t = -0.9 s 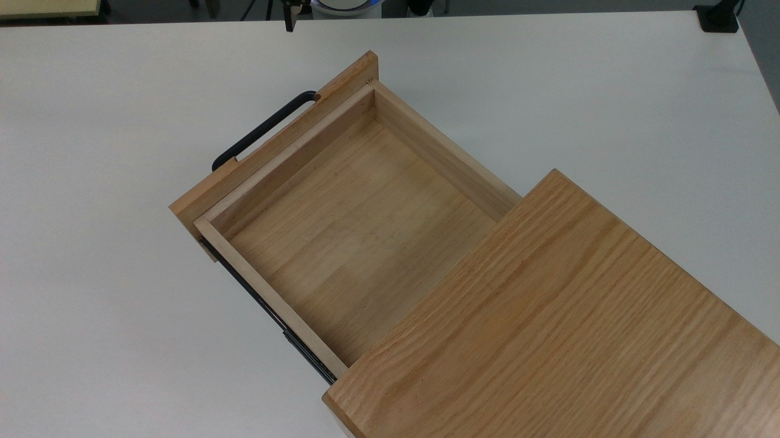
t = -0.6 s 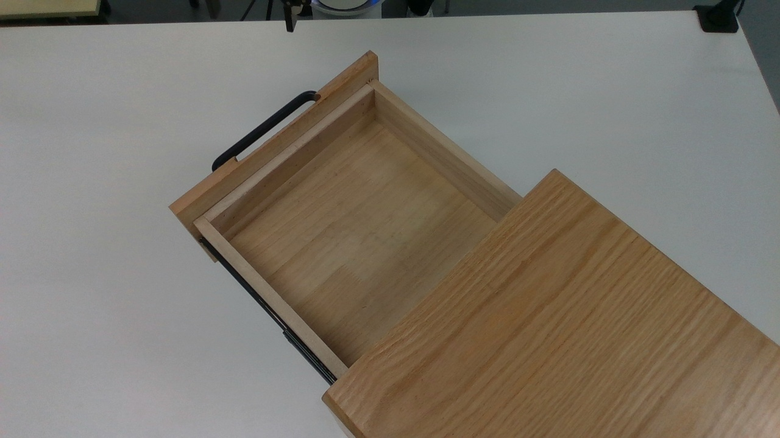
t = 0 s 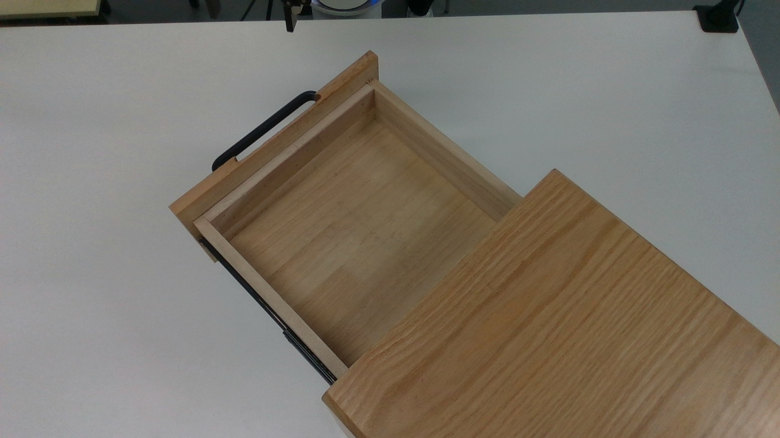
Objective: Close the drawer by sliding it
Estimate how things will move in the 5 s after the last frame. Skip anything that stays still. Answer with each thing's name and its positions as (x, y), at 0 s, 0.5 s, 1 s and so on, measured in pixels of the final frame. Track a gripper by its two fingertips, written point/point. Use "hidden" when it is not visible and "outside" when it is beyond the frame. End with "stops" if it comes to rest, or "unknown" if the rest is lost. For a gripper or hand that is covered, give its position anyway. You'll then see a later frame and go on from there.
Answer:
wooden drawer with black handle: (363, 226) (363, 226) (363, 226) (364, 227) (368, 230) (406, 266) (465, 320) (511, 361) (532, 380) stops
gripper: (220, 19)/(289, 30) (206, 26)/(278, 24) (200, 76)/(258, 60) (244, 121)/(245, 121) (266, 146)/(266, 146) (296, 173)/(296, 172) (343, 218)/(343, 218) (392, 255)/(392, 255) (419, 276)/(419, 276) (411, 267)/(411, 267) (344, 153)/(344, 152)

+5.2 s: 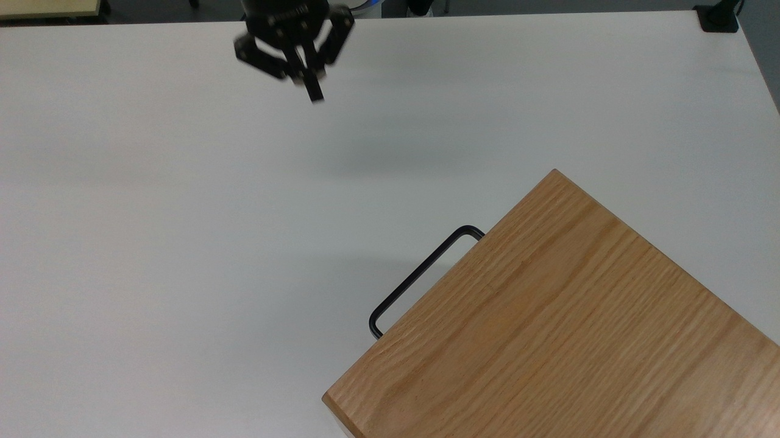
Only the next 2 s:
gripper: (317, 102)/(318, 102) outside (301, 15)/(302, 15) (292, 26)/(296, 26) (245, 20)/(296, 23)

